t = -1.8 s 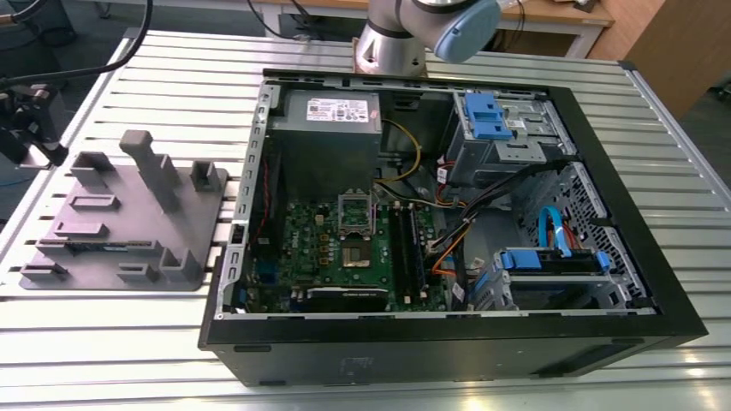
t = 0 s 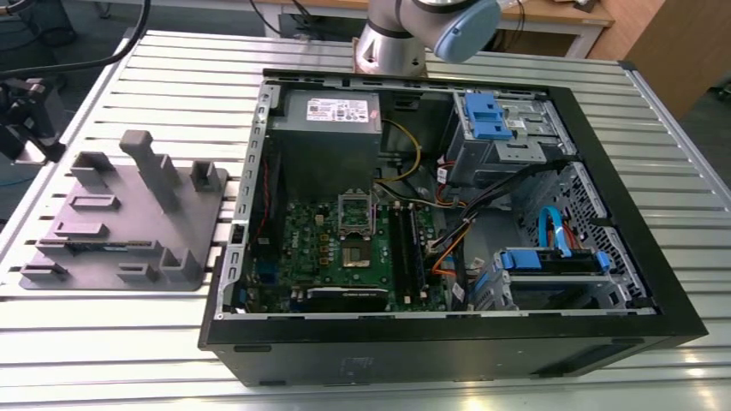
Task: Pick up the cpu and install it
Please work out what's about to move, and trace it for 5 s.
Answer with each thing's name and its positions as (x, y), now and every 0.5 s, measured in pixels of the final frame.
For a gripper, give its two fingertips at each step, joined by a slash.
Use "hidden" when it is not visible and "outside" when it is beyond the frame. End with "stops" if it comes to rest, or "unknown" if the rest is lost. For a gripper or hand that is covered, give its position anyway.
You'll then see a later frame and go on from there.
square silver CPU: (31, 154) (26, 149) (23, 146) (21, 144) (20, 143) stops
gripper: (60, 169)/(26, 168) (55, 164)/(21, 164) (51, 160)/(17, 160) (50, 159)/(16, 159) (50, 158)/(15, 158) (48, 157)/(13, 156) stops

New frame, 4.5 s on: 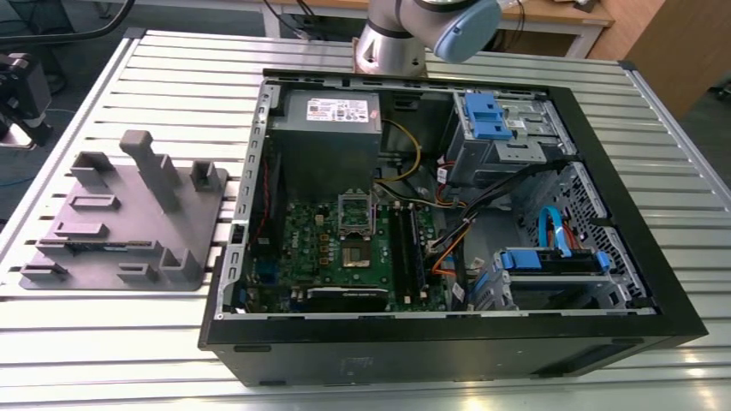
square silver CPU: (16, 137) (19, 137) (22, 138) (25, 138) (29, 138) (34, 138) (38, 138) (43, 138) (43, 137) (42, 136) (39, 132)
gripper: (46, 153)/(11, 152) (47, 153)/(12, 152) (50, 153)/(15, 152) (54, 153)/(19, 152) (57, 153)/(22, 152) (60, 153)/(25, 152) (64, 153)/(29, 152) (71, 153)/(36, 152) (72, 153)/(37, 152) (71, 151)/(36, 151) (67, 147)/(32, 146)

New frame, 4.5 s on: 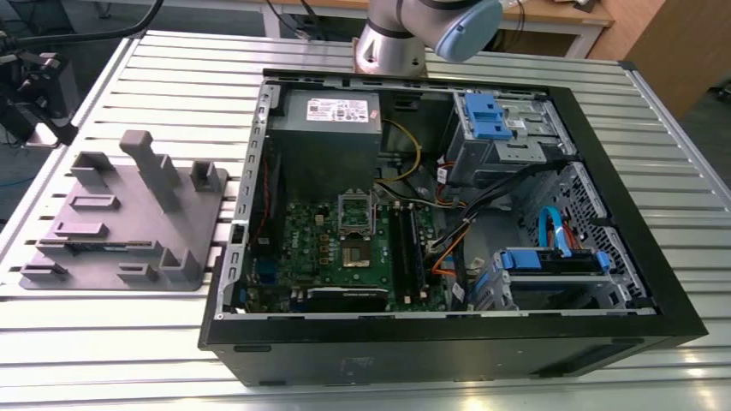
square silver CPU: (42, 136) (39, 132) (36, 129) (34, 127) (32, 124) (30, 122) (30, 120) (36, 120) (42, 121) (51, 121) (61, 121)
gripper: (71, 151)/(36, 151) (67, 147)/(32, 146) (64, 143)/(28, 142) (60, 138)/(23, 137) (58, 135)/(21, 135) (58, 135)/(21, 134) (59, 135)/(22, 134) (64, 135)/(27, 134) (71, 135)/(34, 134) (80, 135)/(43, 135) (88, 135)/(52, 135)

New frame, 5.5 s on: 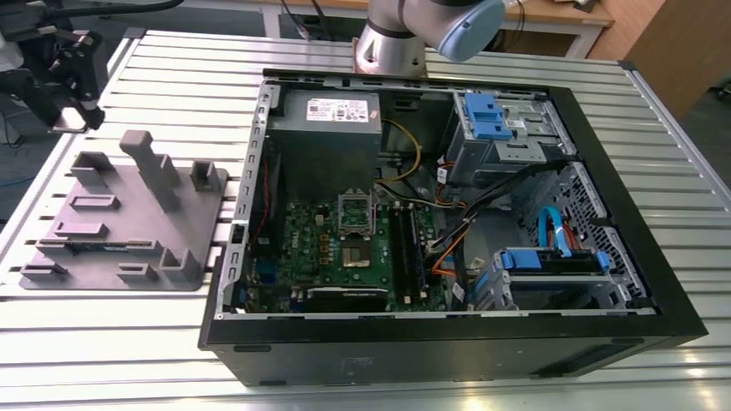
square silver CPU: (71, 121) (79, 121) (87, 121) (95, 121) (101, 121) (105, 121) (108, 121) (111, 121) stops
gripper: (98, 135)/(61, 135) (107, 135)/(70, 135) (114, 135)/(78, 135) (121, 136)/(85, 135) (126, 136)/(90, 135) (130, 136)/(94, 135) (135, 136)/(99, 135) stops

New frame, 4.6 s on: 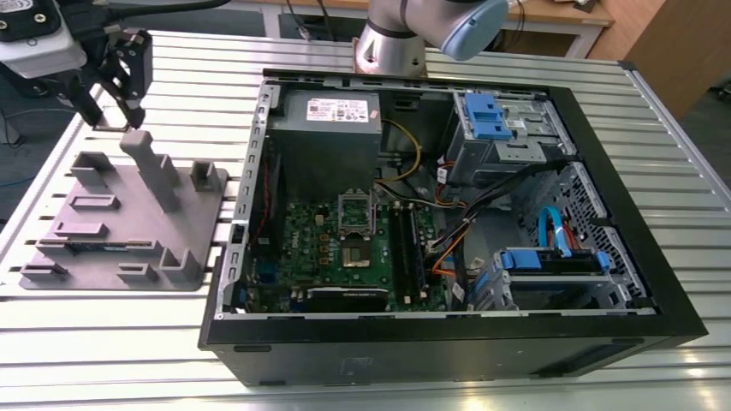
square silver CPU: (112, 120) (116, 120) (123, 120) (137, 121) (154, 121) (172, 122) (191, 123) (209, 123) (229, 123) (250, 123) (272, 124)
gripper: (138, 133)/(102, 132) (140, 133)/(103, 132) (148, 133)/(111, 132) (161, 133)/(125, 132) (178, 133)/(142, 133) (196, 133)/(161, 133) (214, 133)/(178, 133) (232, 134)/(197, 133) (251, 134)/(216, 133) (272, 134)/(237, 133) (293, 134)/(259, 134)

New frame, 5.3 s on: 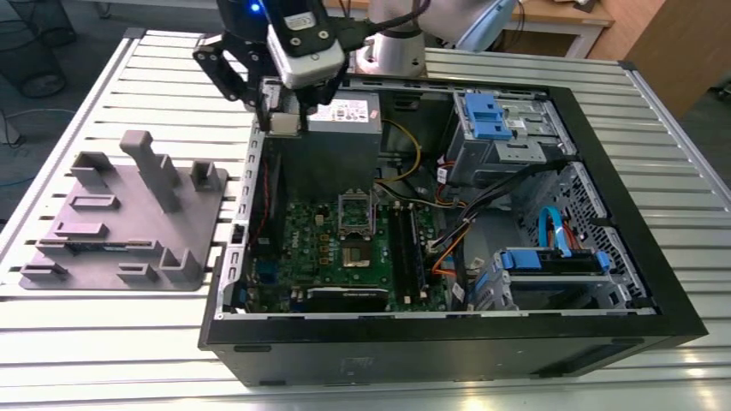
square silver CPU: (284, 124) (306, 125) (325, 126) (343, 126) (351, 127) (353, 127) (354, 129) (354, 136) (355, 143) (355, 150) (355, 158)
gripper: (306, 134)/(271, 134) (326, 135)/(292, 134) (346, 135)/(312, 134) (363, 135)/(329, 134) (373, 135)/(339, 134) (373, 135)/(340, 134) (373, 136)/(340, 135) (374, 142)/(340, 141) (375, 152)/(340, 151) (376, 160)/(340, 160) (376, 165)/(340, 164)

